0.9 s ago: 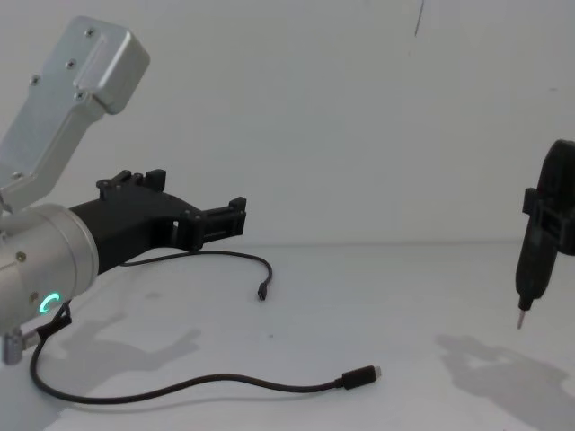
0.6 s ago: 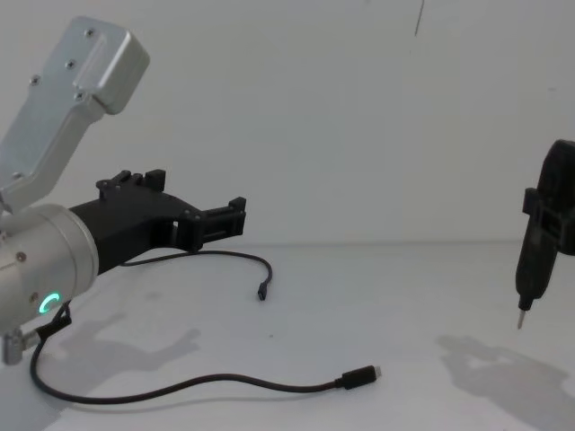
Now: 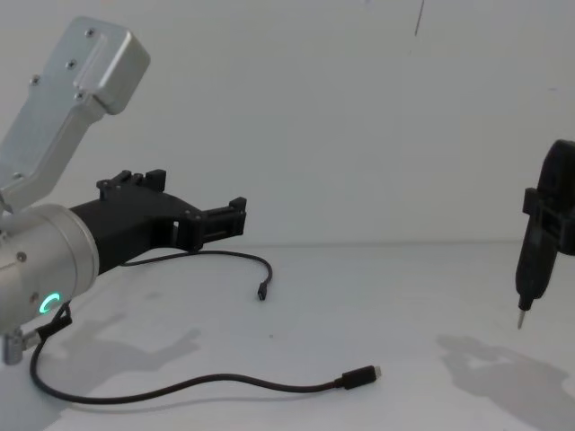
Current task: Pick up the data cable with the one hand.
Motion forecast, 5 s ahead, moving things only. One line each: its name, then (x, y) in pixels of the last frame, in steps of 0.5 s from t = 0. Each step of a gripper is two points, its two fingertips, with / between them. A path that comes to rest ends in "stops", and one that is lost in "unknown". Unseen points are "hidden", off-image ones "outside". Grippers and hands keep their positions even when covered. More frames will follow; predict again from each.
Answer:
black data cable: (180, 334) (180, 334) (180, 334) (180, 334) (180, 334) (180, 334) (180, 334) (180, 334) (180, 334) (176, 328) (199, 318)
black voltage tester pen: (545, 225) (545, 225) (545, 225) (545, 225) (545, 225) (545, 225) (545, 225) (545, 225) (545, 225) (545, 225) (546, 199)
left gripper: (241, 205)/(159, 177) (242, 211)/(162, 183) (236, 249)/(168, 215) (229, 291)/(180, 247) (224, 330)/(195, 277) (233, 357)/(211, 298) (241, 379)/(220, 319) (244, 396)/(224, 337) (243, 390)/(231, 351) (233, 374)/(232, 362) (263, 345)/(262, 334)
right gripper: (526, 201)/(547, 205) (526, 201)/(547, 205) (526, 201)/(547, 205) (526, 201)/(547, 205) (526, 201)/(547, 205) (526, 201)/(547, 205) (526, 201)/(547, 205) (526, 201)/(547, 205) (526, 201)/(547, 205) (526, 201)/(547, 205) (529, 175)/(549, 180)

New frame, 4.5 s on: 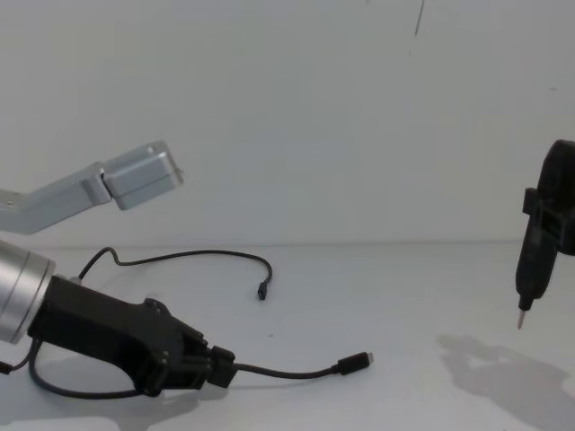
black data cable: (176, 328) (199, 318) (222, 308) (240, 300) (252, 295) (257, 293) stops
black voltage tester pen: (545, 225) (546, 199) (547, 173) (548, 153) (550, 144) (544, 146) (538, 145) (534, 145) (527, 154) (526, 165) (525, 172)
left gripper: (233, 374)/(232, 362) (263, 345)/(262, 334) (294, 315)/(292, 306) (319, 293)/(317, 285) (336, 283)/(334, 275) (343, 279)/(341, 270) stops
right gripper: (526, 201)/(547, 205) (529, 175)/(549, 180) (531, 149)/(551, 156) (534, 130)/(553, 137) (537, 120)/(556, 128) (534, 122)/(552, 131) (529, 120)/(547, 129) (526, 121)/(544, 130) (519, 128)/(537, 138) (517, 140)/(535, 149) (518, 147)/(536, 156)

